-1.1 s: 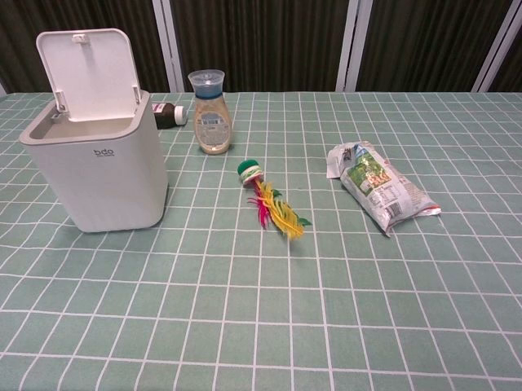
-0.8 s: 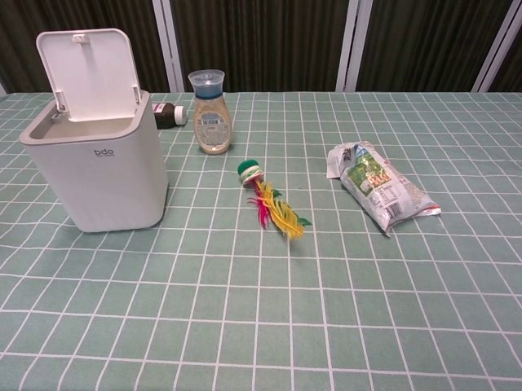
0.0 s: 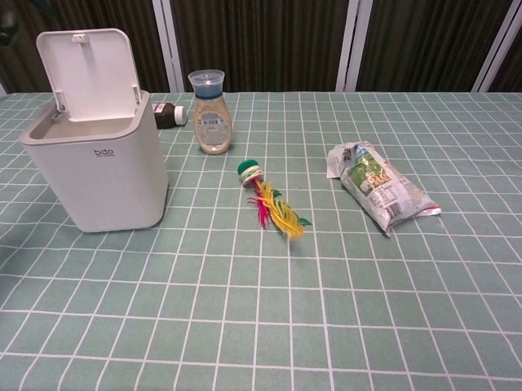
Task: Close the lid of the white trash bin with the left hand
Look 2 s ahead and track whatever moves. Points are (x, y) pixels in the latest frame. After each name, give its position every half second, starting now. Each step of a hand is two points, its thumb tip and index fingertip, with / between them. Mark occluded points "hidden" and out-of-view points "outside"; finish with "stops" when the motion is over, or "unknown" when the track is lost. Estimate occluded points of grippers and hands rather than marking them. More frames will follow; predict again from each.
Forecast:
white trash bin lid: (90, 75) (88, 77) (80, 100) (88, 114) (90, 112)
left hand: (9, 18)/(54, 18) (49, 27)/(88, 27) (15, 89)/(68, 95) (3, 71)/(51, 67) outside

